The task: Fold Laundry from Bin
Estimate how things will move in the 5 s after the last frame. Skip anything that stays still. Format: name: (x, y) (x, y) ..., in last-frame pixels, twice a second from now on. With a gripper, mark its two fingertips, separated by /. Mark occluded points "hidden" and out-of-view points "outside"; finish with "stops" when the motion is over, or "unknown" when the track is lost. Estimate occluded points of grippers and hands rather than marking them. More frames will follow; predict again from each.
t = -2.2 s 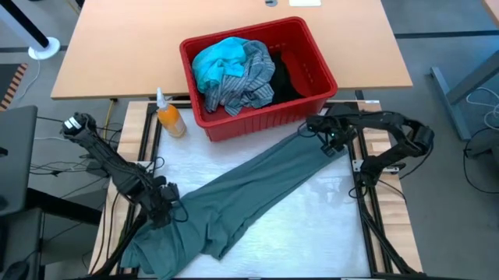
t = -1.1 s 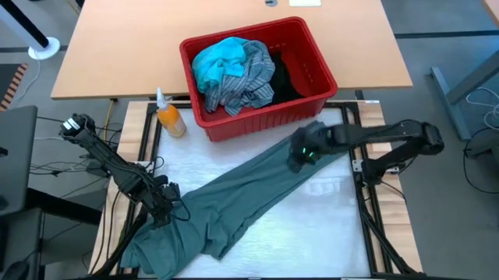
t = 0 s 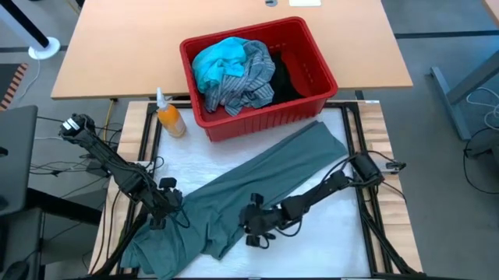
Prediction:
robot's right gripper: (238, 225)/(240, 216) (240, 226)/(238, 217) (242, 229)/(240, 220) (241, 227)/(240, 224) (243, 232)/(243, 232) (244, 240)/(244, 240) (248, 246)/(249, 239) (258, 214)/(259, 204) (255, 180)/(255, 171) stops

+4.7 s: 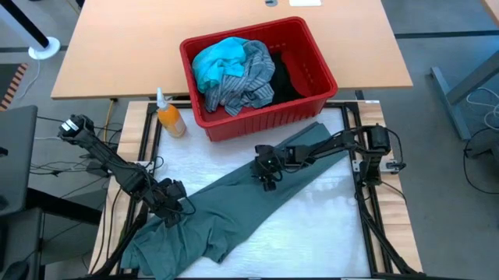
robot's left gripper: (183, 210)/(183, 210) (183, 209)/(183, 209) (184, 209)/(184, 209) (182, 211)/(182, 211) (180, 213)/(180, 213) (177, 210)/(177, 212) (171, 198)/(173, 205) (206, 190)/(208, 197) (223, 198)/(224, 205) stops
robot's right gripper: (252, 177)/(250, 169) (253, 175)/(252, 168) (253, 171)/(253, 170) (253, 163)/(253, 163) (253, 163)/(253, 158) (279, 166)/(282, 159) (307, 166)/(312, 162) (313, 153)/(317, 151) (325, 138)/(335, 136) (322, 140)/(332, 135) (322, 143)/(323, 143)

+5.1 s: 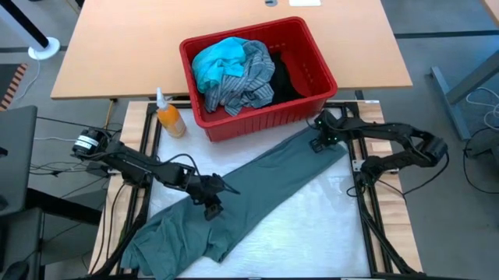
dark green trousers: (233, 202) (243, 195) (245, 194) stops
robot's left gripper: (221, 203)/(223, 209) (220, 205)/(222, 211) (215, 207)/(216, 213) (197, 204)/(198, 210) (162, 222)/(159, 230) (154, 227)/(149, 235) (161, 231)/(161, 232) (184, 206)/(184, 206) (160, 189)/(160, 189) (162, 206)/(162, 206) (146, 192)/(142, 201)
robot's right gripper: (325, 142)/(326, 141) (339, 125)/(340, 125) (338, 124)/(339, 123) (332, 127)/(343, 120) (296, 147)/(305, 139) (284, 163)/(292, 155) (278, 164)/(287, 157) (265, 166)/(271, 156) (264, 163)/(271, 154) (248, 191)/(251, 179) (235, 204)/(238, 192)

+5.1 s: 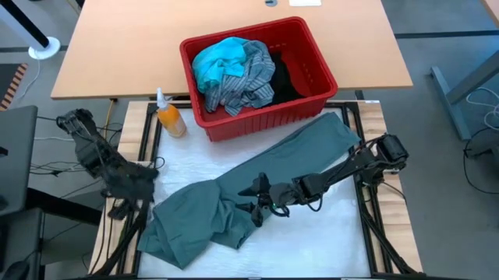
robot's left gripper: (152, 203)/(145, 212) (170, 237)/(161, 242) (183, 252)/(176, 255) (181, 253)/(173, 256) (179, 249)/(171, 251) (176, 253)/(175, 253) (178, 253)/(178, 253) (165, 259)/(165, 259) (160, 274)/(160, 274) (167, 259)/(161, 266) (176, 251)/(166, 259)
robot's right gripper: (235, 206)/(238, 194) (238, 209)/(243, 197) (236, 209)/(239, 197) (238, 210)/(239, 198) (238, 210)/(239, 198) (237, 210)/(239, 198) (246, 216)/(246, 204) (259, 205)/(262, 193) (267, 195)/(272, 184) (268, 185)/(275, 175) (267, 183)/(273, 173)

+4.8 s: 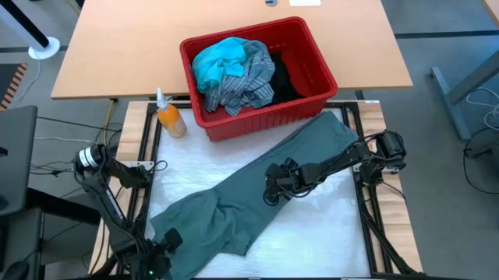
dark green trousers: (242, 198) (242, 198) (244, 194) (242, 197) (241, 199) (246, 191) (248, 187) (247, 187) (246, 188) (245, 190) (244, 192)
robot's left gripper: (172, 253)/(162, 262) (171, 248)/(169, 249) (177, 232)/(177, 232) (157, 260)/(157, 260) (164, 265)/(164, 265) (172, 257)/(171, 258) (178, 247)/(178, 248) (167, 241)/(164, 248) (181, 205)/(179, 215) (195, 211)/(194, 220) (172, 223)/(172, 230)
robot's right gripper: (267, 183)/(273, 173) (271, 182)/(277, 173) (280, 171)/(288, 164) (283, 163)/(293, 158) (264, 194)/(272, 186) (272, 181)/(280, 173) (278, 167)/(287, 160) (274, 181)/(282, 173) (277, 187)/(285, 180) (280, 185)/(288, 178) (289, 155)/(299, 150)

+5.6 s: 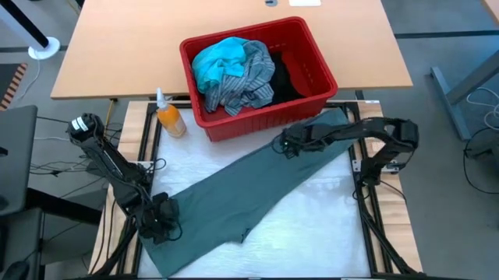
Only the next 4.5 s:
dark green trousers: (242, 194) (242, 194) (242, 194) (242, 194) (242, 194) (242, 194) (241, 196) (240, 195) (247, 191) (253, 183)
robot's left gripper: (173, 222)/(173, 229) (199, 191)/(200, 198) (227, 173)/(227, 180) (228, 171)/(230, 179) (237, 160)/(240, 168) (241, 159)/(244, 167) (242, 173)/(242, 173) (244, 163)/(244, 163) (235, 141)/(235, 141) (229, 124)/(229, 124)
robot's right gripper: (296, 146)/(306, 140) (283, 183)/(289, 173) (280, 210)/(280, 197) (269, 203)/(267, 192) (262, 202)/(260, 192) (263, 205)/(262, 194) (259, 206)/(258, 198) (259, 197)/(259, 196) (261, 181)/(261, 180) (268, 172)/(268, 171)

